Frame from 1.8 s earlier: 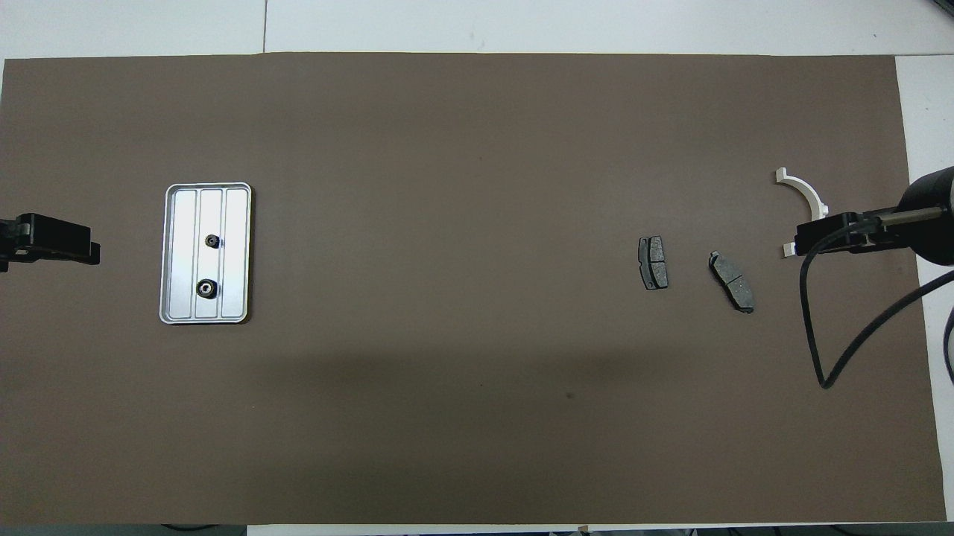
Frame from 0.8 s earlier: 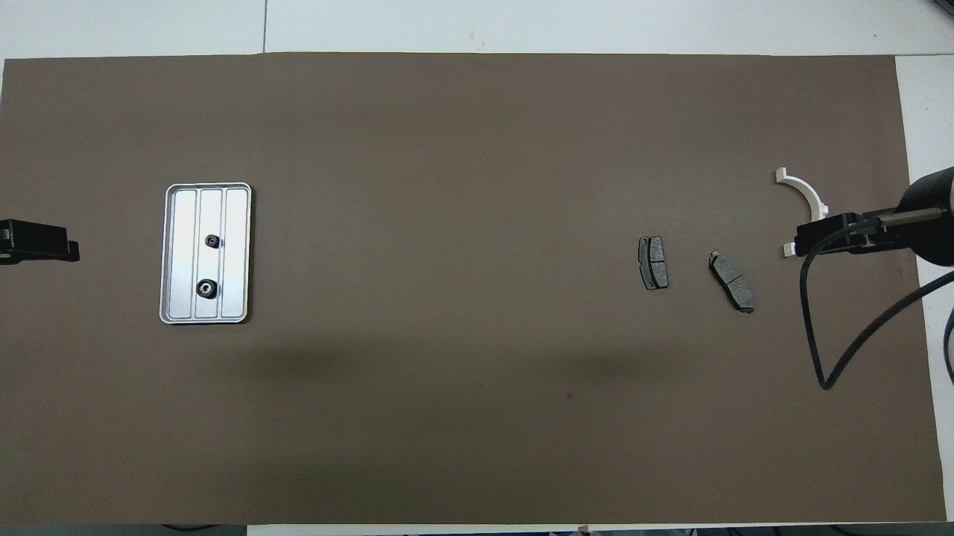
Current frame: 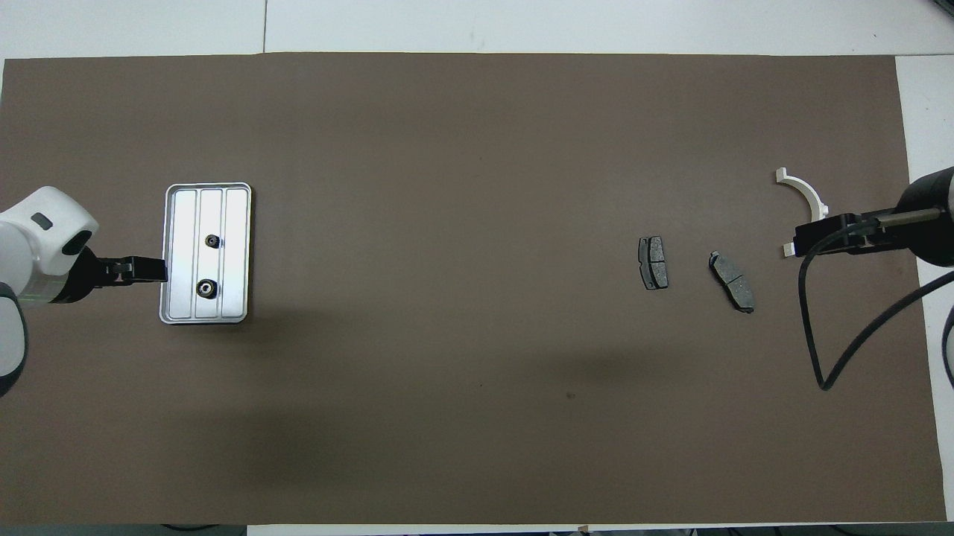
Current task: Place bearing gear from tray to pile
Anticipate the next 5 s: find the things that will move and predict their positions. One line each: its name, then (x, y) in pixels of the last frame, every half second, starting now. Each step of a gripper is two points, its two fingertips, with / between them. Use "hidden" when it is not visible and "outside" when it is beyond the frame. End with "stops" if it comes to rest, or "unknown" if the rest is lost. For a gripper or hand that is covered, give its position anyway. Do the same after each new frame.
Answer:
large black bearing gear: (207, 289) (207, 289) (207, 289) (207, 289) (207, 289) (207, 289) (207, 289) (205, 280) (209, 235) hidden hidden
robot's left gripper: (178, 274)/(118, 279) (196, 285)/(140, 289) (213, 284)/(158, 287) (218, 283)/(165, 285) (222, 286)/(169, 288) (223, 287)/(171, 290) (225, 287)/(182, 289) (219, 287)/(199, 288) (215, 235)/(194, 240) (418, 255)/(398, 263) (450, 249)/(432, 257)
robot's right gripper: (893, 239)/(806, 246) (898, 241)/(810, 248) (903, 242)/(815, 247) (906, 242)/(818, 247) (883, 250)/(799, 256) (828, 253)/(755, 257) (778, 246)/(711, 246) (750, 244)/(687, 245) (740, 239)/(679, 241) (743, 239)/(682, 241) (768, 235)/(707, 237)

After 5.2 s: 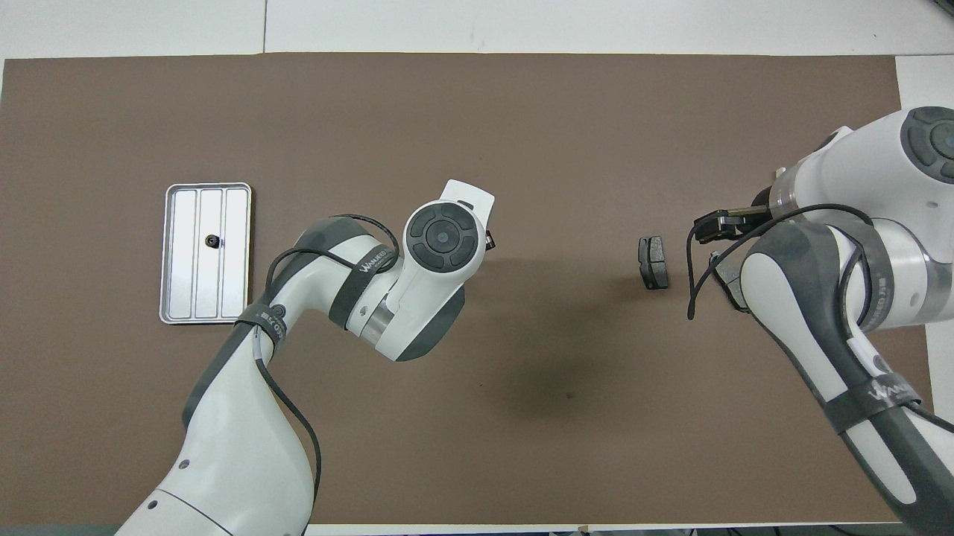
robot's left gripper: (460, 255)/(442, 263) (467, 271)/(450, 279) (452, 246)/(403, 263) (277, 196)/(209, 207) (181, 212)/(119, 216) (213, 228)/(158, 232) (221, 233)/(172, 236) (228, 242)/(180, 244) (229, 241)/(181, 243) (231, 239)/(184, 241) (220, 237)/(194, 238)
robot's right gripper: (768, 234)/(707, 237) (768, 234)/(707, 236) (767, 234)/(706, 236) (687, 246)/(626, 243) (568, 273)/(512, 261) (494, 281)/(442, 266) (487, 269)/(439, 251) (484, 283)/(442, 265) (481, 284)/(445, 268) (471, 279)/(454, 271) (491, 265)/(473, 258)

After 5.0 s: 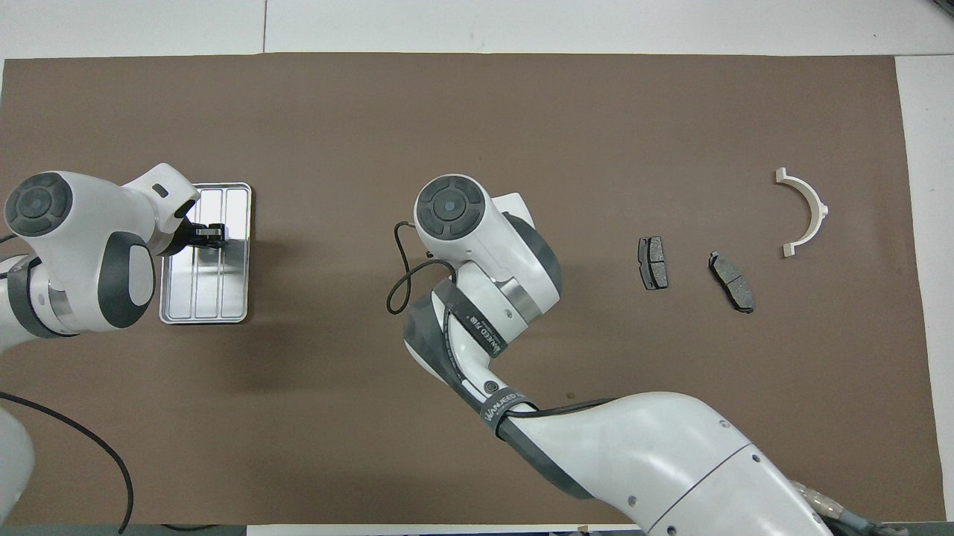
small black bearing gear: (213, 240) (210, 225) hidden hidden hidden hidden (455, 258) hidden hidden hidden hidden
robot's left gripper: (221, 237)/(193, 239) (210, 226)/(197, 227) (297, 196)/(282, 201) (457, 248)/(444, 254) (460, 252)/(449, 258) (460, 245)/(439, 256) (427, 204)/(380, 228) (232, 170)/(167, 181) (108, 176)/(25, 187) (29, 209)/outside (15, 228)/outside
robot's right gripper: (488, 268)/(470, 260) (656, 189)/(633, 190) (737, 178)/(717, 182) (726, 181)/(707, 185) (722, 180)/(703, 184) (739, 172)/(689, 185) (695, 186)/(637, 190) (566, 242)/(511, 224) (490, 276)/(444, 253) (481, 270)/(436, 248) (479, 268)/(439, 248)

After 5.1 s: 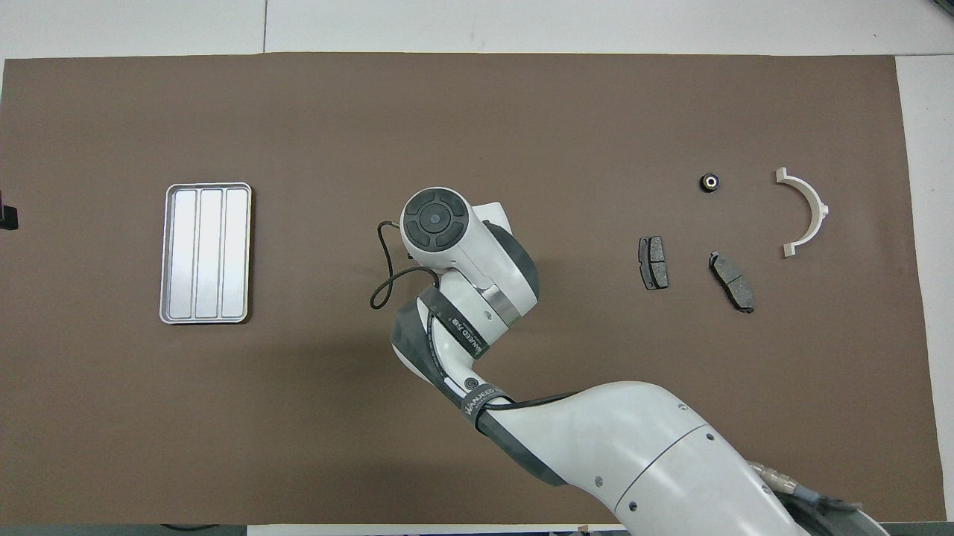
robot's left gripper: (21, 230)/outside (58, 238)/outside (74, 247)/outside (78, 251)/outside (87, 270)/(1, 276) (92, 283)/(6, 287) (92, 283)/(6, 287) (95, 283)/(9, 287) (104, 282)/(22, 286) stops
robot's right gripper: (478, 267)/(440, 248) (466, 260)/(451, 252) (477, 258)/(465, 252) (613, 183)/(599, 183) (674, 174)/(661, 176) (666, 181)/(653, 182) (686, 174)/(640, 180) (701, 169)/(648, 176) (739, 166)/(680, 172) (840, 211)/(761, 216) (888, 265)/(798, 272)

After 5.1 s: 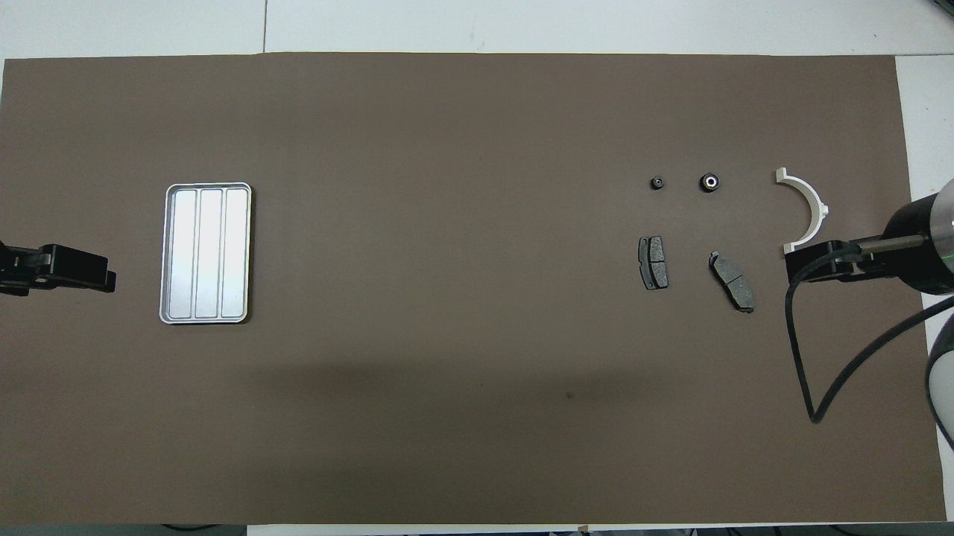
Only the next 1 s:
robot's right gripper: (889, 266)/(798, 273) (888, 287)/(798, 294) (881, 291)/(792, 298)

